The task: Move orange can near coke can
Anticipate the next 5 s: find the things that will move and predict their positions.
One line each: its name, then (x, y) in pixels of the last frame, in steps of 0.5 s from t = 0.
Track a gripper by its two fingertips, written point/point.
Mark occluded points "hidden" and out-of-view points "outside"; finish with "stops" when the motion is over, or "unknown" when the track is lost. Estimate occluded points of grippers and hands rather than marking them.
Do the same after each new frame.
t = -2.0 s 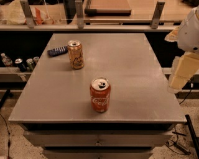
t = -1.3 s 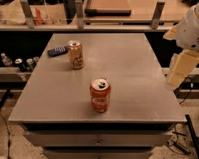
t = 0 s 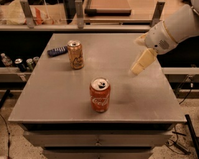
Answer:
robot gripper with yellow fingers: (131, 75)/(135, 42) (129, 76)/(133, 42) (120, 74)/(125, 41) (108, 71)/(114, 38) (97, 68)/(102, 35) (88, 68)/(93, 38) (80, 69)/(87, 39) (74, 68)/(83, 40) (68, 68)/(78, 42) (67, 68)/(77, 43) (66, 69)/(76, 43)

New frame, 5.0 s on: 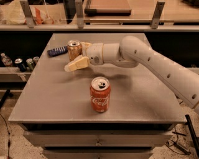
orange LaCroix can: (76, 55) (76, 55) (76, 55) (76, 55) (76, 54) (78, 53) (81, 49) (88, 49) (96, 52) (97, 51) (100, 52)
robot gripper with yellow fingers: (66, 69)/(76, 43) (67, 69)/(77, 44) (69, 69)/(81, 44) (70, 63)/(77, 48) (70, 60)/(76, 49) (72, 59)/(77, 48) (76, 55)/(81, 43) (84, 56)/(89, 43) (93, 59)/(96, 45) (93, 59)/(97, 45) (98, 60)/(100, 44)

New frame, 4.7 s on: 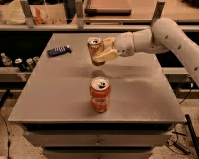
orange LaCroix can: (97, 51) (102, 52) (105, 56) (107, 61) (109, 64) (112, 66) (115, 71) (119, 75) (119, 76) stops
robot gripper with yellow fingers: (94, 59)/(97, 44) (100, 61)/(102, 44) (104, 65)/(105, 48) (106, 70)/(108, 52) (109, 73)/(110, 55) (112, 76)/(112, 58) (116, 80)/(115, 62) (119, 84)/(118, 66) (119, 85)/(118, 67) (118, 86)/(118, 68) (126, 93)/(112, 64)

